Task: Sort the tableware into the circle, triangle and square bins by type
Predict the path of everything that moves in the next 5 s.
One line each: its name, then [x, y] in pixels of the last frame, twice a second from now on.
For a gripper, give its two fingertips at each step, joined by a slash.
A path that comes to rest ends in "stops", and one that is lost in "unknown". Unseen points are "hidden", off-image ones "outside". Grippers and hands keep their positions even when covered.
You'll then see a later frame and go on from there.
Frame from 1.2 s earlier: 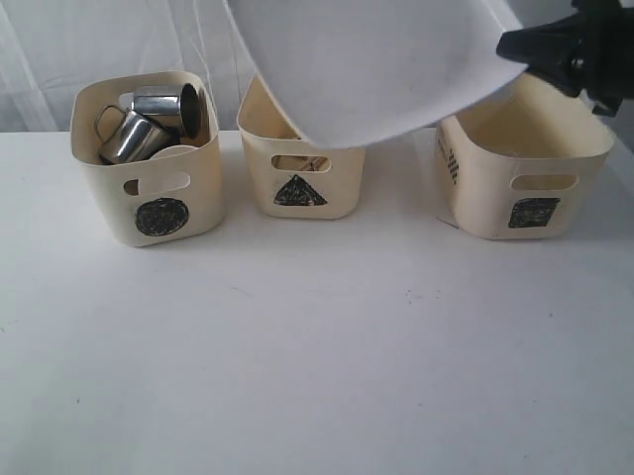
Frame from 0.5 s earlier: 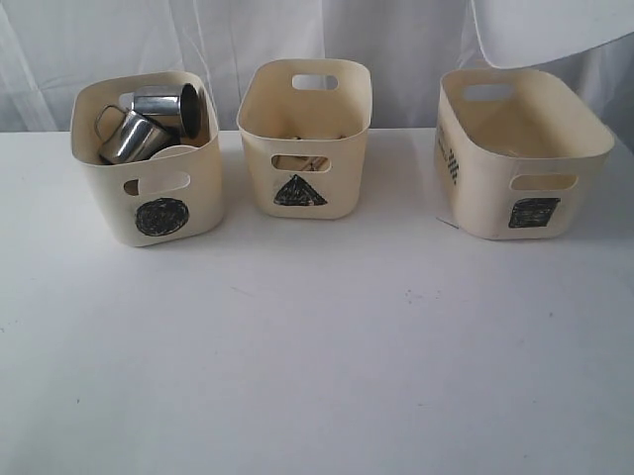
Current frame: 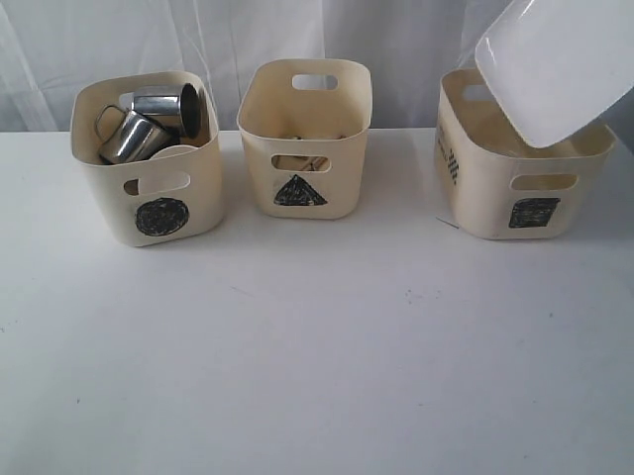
white square plate: [561, 59] [531, 88] [538, 99] [544, 107] stops
robot's right gripper: outside [609, 47]/[614, 47] [578, 37]/[609, 39] outside outside outside outside outside outside outside outside

